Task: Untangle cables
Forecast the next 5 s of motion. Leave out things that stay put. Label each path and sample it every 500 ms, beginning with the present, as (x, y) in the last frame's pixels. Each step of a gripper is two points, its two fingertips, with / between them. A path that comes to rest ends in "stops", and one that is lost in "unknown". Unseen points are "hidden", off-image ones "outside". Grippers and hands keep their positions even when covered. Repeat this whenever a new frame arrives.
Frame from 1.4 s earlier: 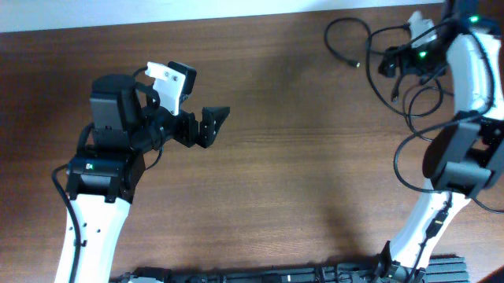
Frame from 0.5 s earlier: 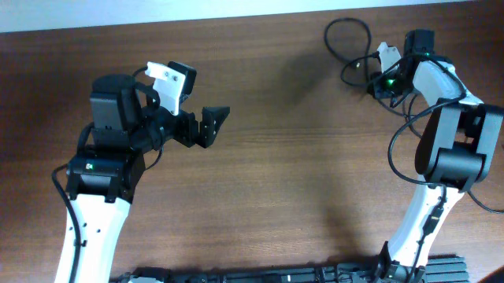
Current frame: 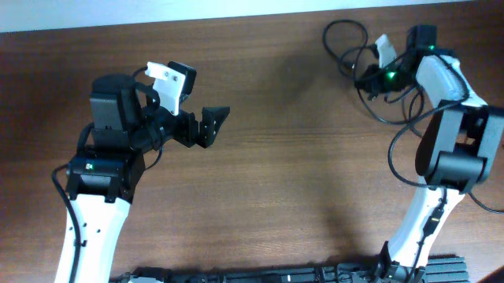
black looped cable: (378, 74) (413, 66) (448, 58) (484, 50) (474, 65) (465, 80) (460, 89) stops
robot's right gripper: (356, 83)/(356, 83) outside outside outside (497, 21)/outside (455, 45)/(495, 61) (367, 79)/(407, 87) (352, 71)/(393, 77) (344, 34)/(385, 38) (319, 25)/(363, 23) (333, 46)/(377, 46)

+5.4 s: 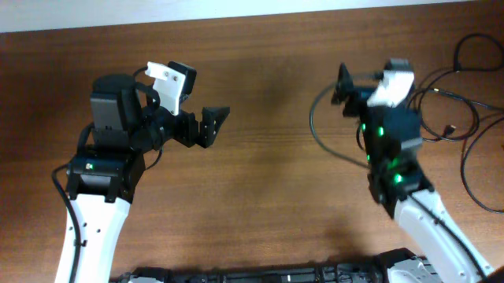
robot's left gripper: (193, 92)/(228, 109) (193, 92)/(228, 109) (193, 92)/(228, 109) (193, 92)/(228, 109) (193, 92)/(228, 109) (193, 92)/(228, 109) (193, 92)/(228, 109) (193, 92)/(228, 109) (193, 93)/(228, 110) (160, 129)/(201, 141) (160, 152)/(201, 163)
robot's right gripper: (344, 69)/(387, 71) (361, 121)/(403, 121) (364, 134)/(405, 135) (359, 149)/(399, 151) (360, 150)/(400, 152) (353, 154)/(394, 149) stops

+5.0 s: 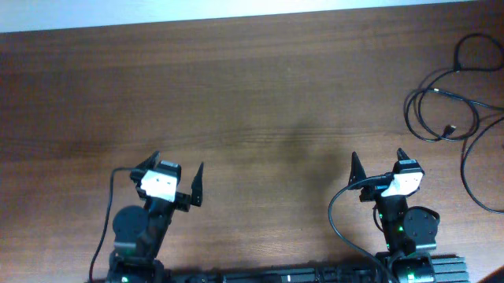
robot's left gripper: (160, 152)/(201, 163) (154, 159)/(196, 168) (152, 163)/(194, 171) stops

